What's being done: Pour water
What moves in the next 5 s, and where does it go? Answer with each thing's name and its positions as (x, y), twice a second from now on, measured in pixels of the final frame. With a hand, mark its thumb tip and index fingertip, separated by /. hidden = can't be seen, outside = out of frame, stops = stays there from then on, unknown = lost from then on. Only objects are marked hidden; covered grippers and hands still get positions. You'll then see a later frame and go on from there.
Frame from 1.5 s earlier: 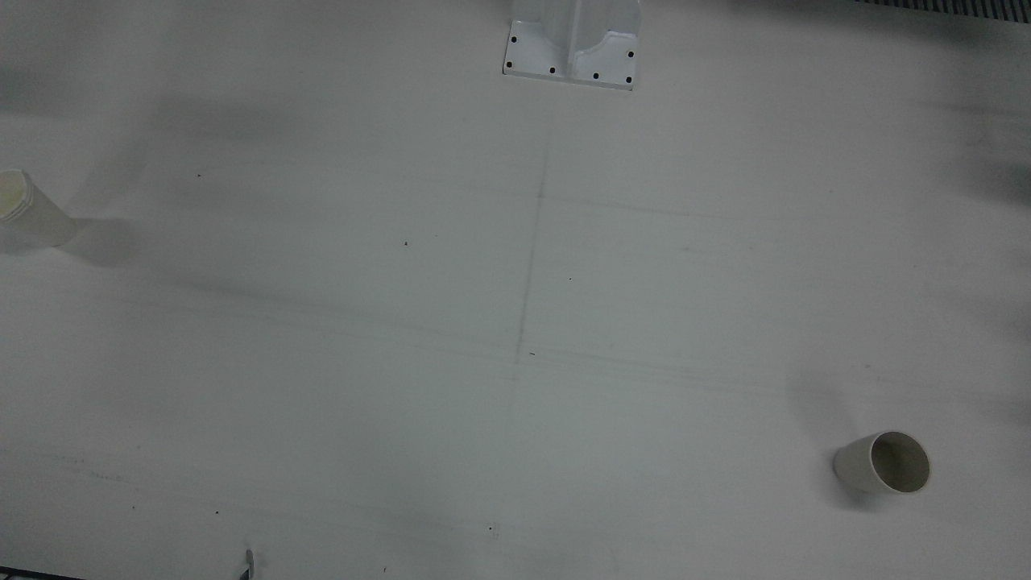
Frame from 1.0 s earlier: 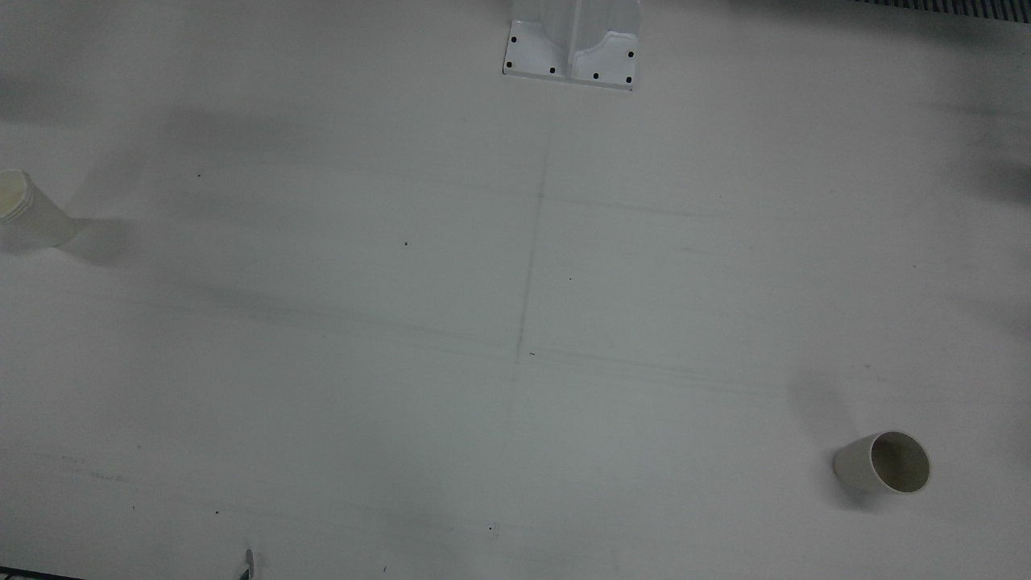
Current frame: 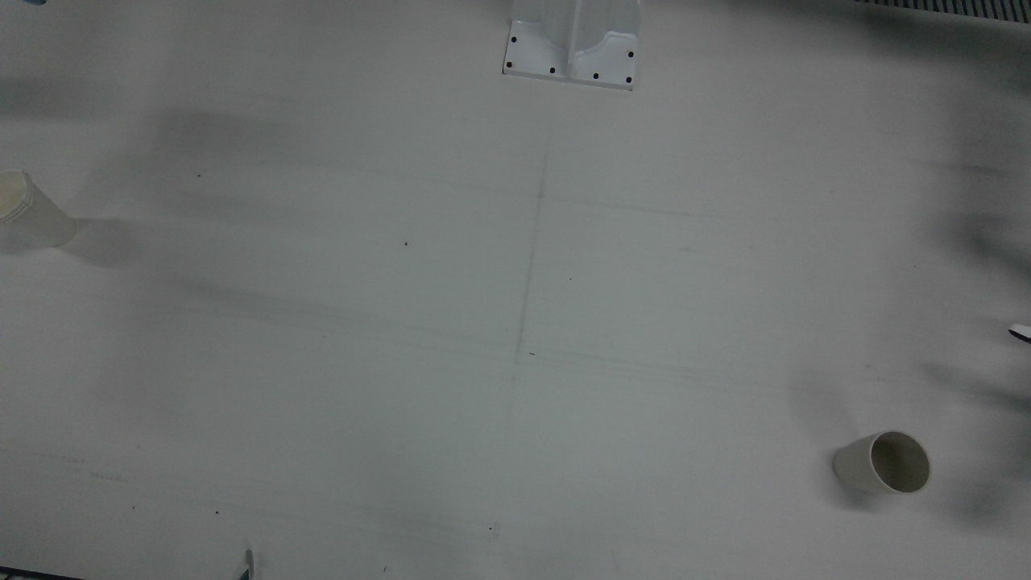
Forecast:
right robot hand: (1010, 329)/(1029, 503) (974, 340)/(996, 514) (938, 352)/(961, 524) (905, 366)/(932, 534) (874, 383)/(910, 542) (851, 398)/(889, 536) (840, 410)/(868, 511) (830, 421)/(848, 487) (830, 423)/(845, 474) (835, 421)/(850, 469) (839, 418)/(855, 463)

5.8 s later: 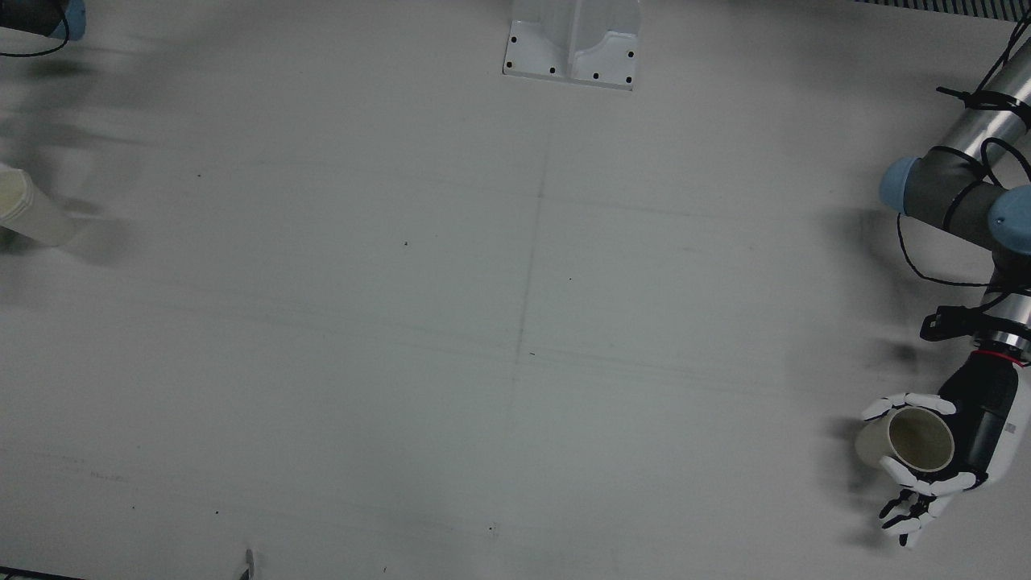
white paper cup: (907, 440) (913, 438) (920, 436) (916, 431) (908, 425) (841, 402) (690, 355) (575, 307) (501, 268) (496, 265) (513, 269)
white paper cup: (27, 209) (27, 209) (26, 208) (19, 208) (9, 209) (3, 209) hidden hidden hidden hidden (372, 237)
left robot hand: (23, 176)/(0, 258) (42, 185)/(0, 258) (61, 195)/(0, 258) (55, 199)/(13, 253) (38, 201)/(31, 247) (29, 201)/(42, 243) outside outside outside outside (348, 195)/(409, 292)
right robot hand: (862, 417)/(883, 461) (869, 415)/(890, 458) (876, 413)/(897, 455) (873, 409)/(893, 450) (865, 404)/(886, 445) (800, 380)/(814, 420) (655, 331)/(654, 369) (556, 278)/(533, 317) (501, 233)/(458, 275) (496, 230)/(452, 271) (509, 233)/(469, 274)

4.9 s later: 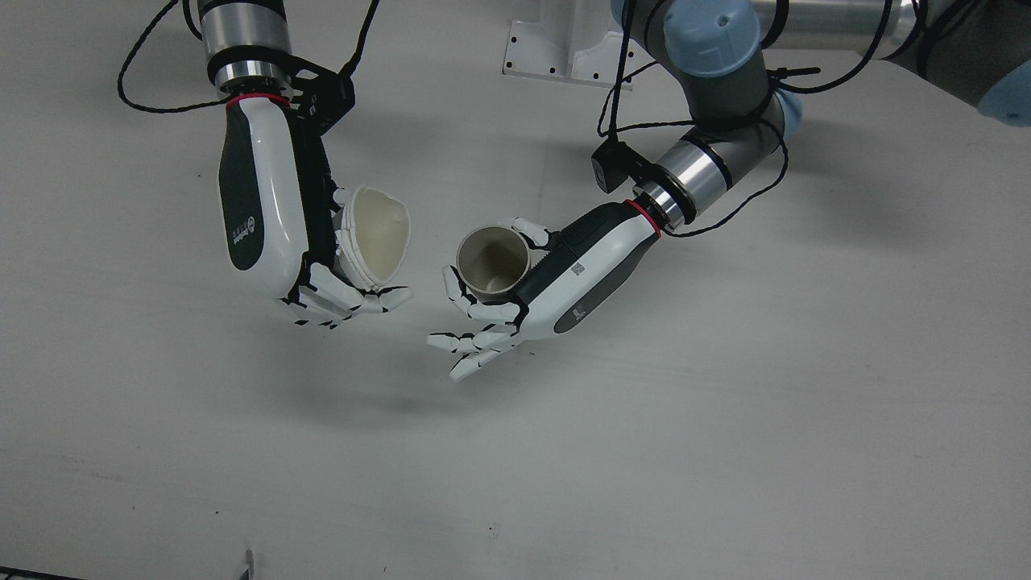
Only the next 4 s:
white paper cup: (491, 263) (635, 302) (779, 342) (856, 372) (928, 401) (967, 415) (988, 421) (990, 426) (991, 429)
white paper cup: (372, 237) hidden hidden hidden hidden hidden hidden hidden (34, 325)
right robot hand: (491, 227)/(448, 267) (609, 264)/(589, 307) (726, 301)/(731, 347) (804, 335)/(817, 379) (880, 368)/(900, 410) (923, 386)/(947, 424) (946, 395)/(971, 430) (946, 402)/(970, 435) (946, 406)/(970, 438)

